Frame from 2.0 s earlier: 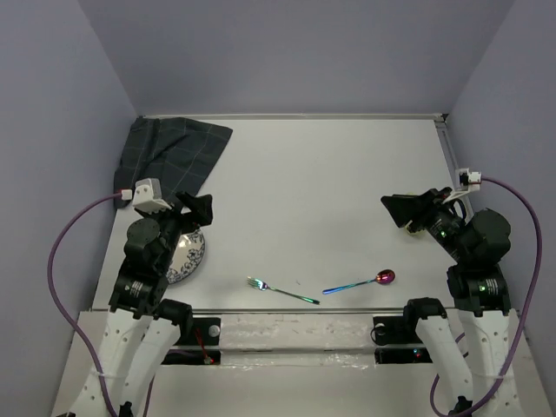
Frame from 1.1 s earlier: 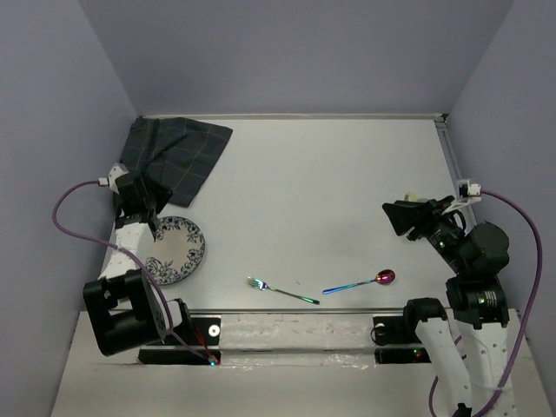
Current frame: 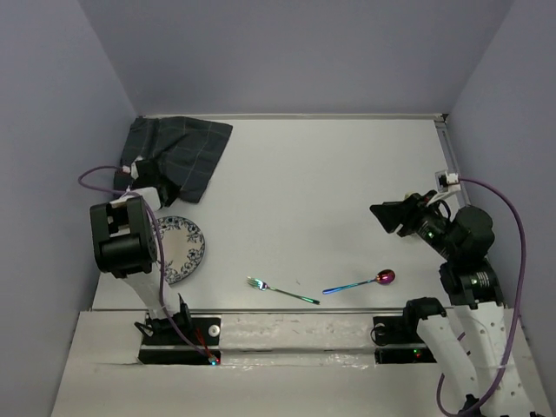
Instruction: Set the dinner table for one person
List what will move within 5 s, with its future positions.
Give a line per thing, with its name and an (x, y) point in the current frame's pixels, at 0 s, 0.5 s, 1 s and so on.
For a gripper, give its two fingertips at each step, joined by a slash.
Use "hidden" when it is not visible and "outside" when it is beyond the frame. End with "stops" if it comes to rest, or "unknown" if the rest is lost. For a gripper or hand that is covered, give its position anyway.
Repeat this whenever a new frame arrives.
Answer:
dark checked placemat: (172, 159) (236, 170) (251, 175) (252, 175) (252, 175) (252, 175) (252, 174) (257, 175) (276, 173) (297, 172) (289, 136)
robot's left gripper: (180, 192)/(180, 192) (290, 161)/(290, 161) (282, 191)/(300, 190) (244, 220)/(251, 219) (247, 229)/(259, 229) (246, 230)/(248, 230) (241, 220)/(241, 220) (235, 208)/(235, 208) (187, 159)/(187, 159) (187, 124)/(187, 124) (201, 104)/(201, 104)
robot's right gripper: (369, 205)/(379, 203) (355, 202)/(368, 201) (351, 196)/(361, 198) (327, 192)/(336, 197) (320, 182)/(328, 188) (315, 180)/(322, 189) (312, 173)/(319, 184) (320, 179)/(320, 179) (349, 134)/(349, 134) (391, 106)/(391, 106) (366, 102)/(366, 102)

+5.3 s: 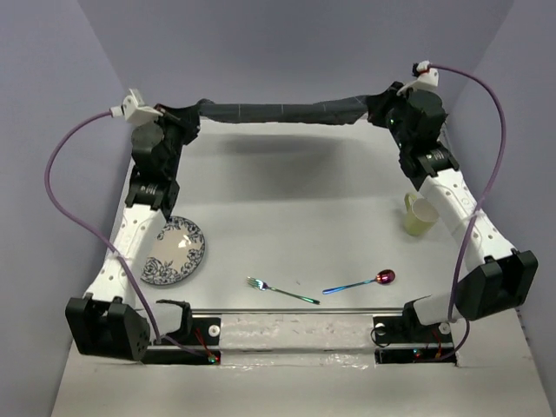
dark checked placemat: (283, 113) (287, 158) (289, 187) (287, 190) (288, 201) stops
robot's left gripper: (194, 107)/(194, 107) (215, 205)/(215, 205) (215, 219)/(215, 219) (209, 212)/(209, 212) (200, 219)/(208, 210) (202, 220)/(211, 212) (226, 215)/(236, 210) (221, 245)/(231, 239) (214, 231)/(225, 225) (208, 222)/(221, 215) (157, 190)/(186, 184)
robot's right gripper: (371, 98)/(371, 98) (356, 190)/(356, 190) (356, 220)/(356, 220) (358, 226)/(358, 226) (361, 226)/(361, 226) (365, 226)/(373, 229) (353, 231)/(354, 231) (358, 229)/(359, 229) (354, 234)/(355, 235) (359, 231)/(364, 233) (295, 218)/(303, 217)

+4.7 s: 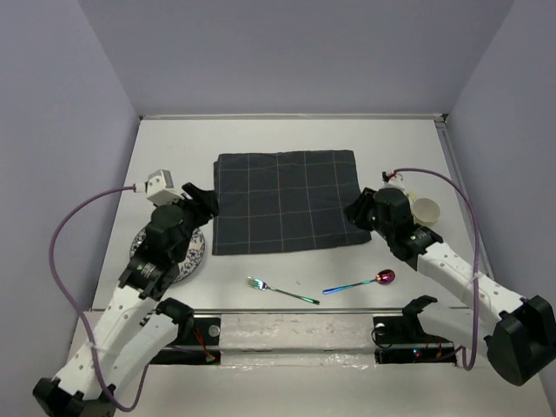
blue floral plate: (168, 250) (168, 250) (168, 250) (167, 251) (166, 253) (185, 232) (275, 185) (279, 191) (283, 198) stops
robot's left gripper: (197, 199)/(214, 191) (143, 200)/(173, 193) (148, 207)/(179, 200) (147, 207)/(178, 201) (144, 208)/(175, 200) (130, 214)/(161, 203) (131, 214)/(162, 203) (133, 213)/(164, 202) (136, 211)/(167, 201) stops
robot's right gripper: (346, 210)/(352, 212) (257, 225)/(264, 224) (205, 237)/(212, 236) (197, 241)/(204, 240) (196, 243)/(196, 243) (215, 220)/(215, 220) (302, 189)/(302, 189) (312, 193)/(312, 193) (309, 201)/(309, 201) (309, 202)/(310, 203) (308, 199)/(315, 205)

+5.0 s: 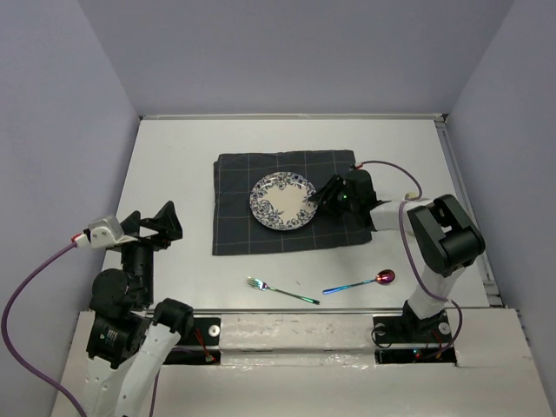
pale green mug: (420, 215) (420, 215) (420, 215) (420, 215) (420, 216) (418, 188) (349, 146) (342, 149) stops
robot's right gripper: (308, 199)/(315, 205) (332, 190)/(343, 196) (415, 190)/(425, 195) (413, 201)/(423, 205) (412, 206)/(413, 206) (412, 178)/(412, 179) (344, 142)/(344, 142) (335, 144)/(336, 144) (333, 147)/(333, 146) (327, 143)/(341, 141) (295, 187)/(306, 181)

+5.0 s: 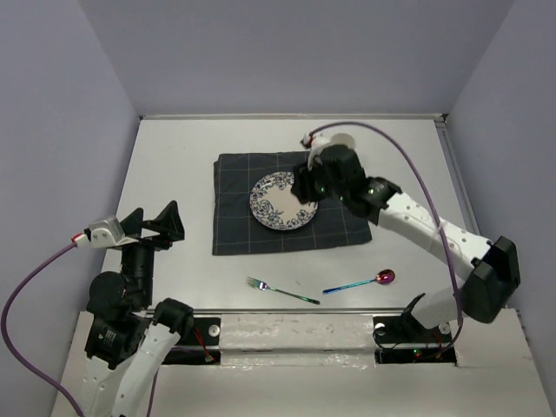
iridescent fork: (281, 290) (281, 290) (281, 290) (269, 270) (252, 239) (234, 208) (234, 203) stops
robot's right gripper: (295, 187)/(306, 182) (280, 286)/(290, 272) (283, 294)/(290, 284) (277, 291)/(278, 289) (245, 266)/(245, 266) (232, 202)/(232, 202) (236, 194)/(236, 194) (237, 198)/(237, 198) stops

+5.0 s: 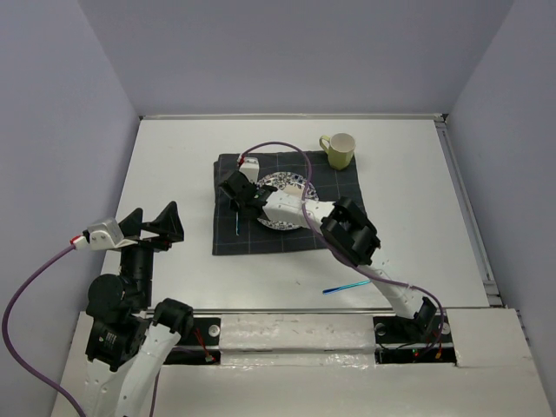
iridescent spoon: (361, 281) (361, 281) (361, 281) (361, 281) (361, 281) (360, 281) (357, 279) (350, 259) (338, 218) (328, 186) (328, 189)
robot's right gripper: (238, 200)/(239, 200) (242, 189)/(246, 189) (337, 245)/(341, 246) (349, 271)/(365, 278) (351, 281)/(364, 288) (356, 282)/(363, 286) (355, 280)/(355, 280) (354, 273)/(354, 273) (341, 210)/(341, 210) (329, 187)/(329, 187) (328, 191)/(328, 191)

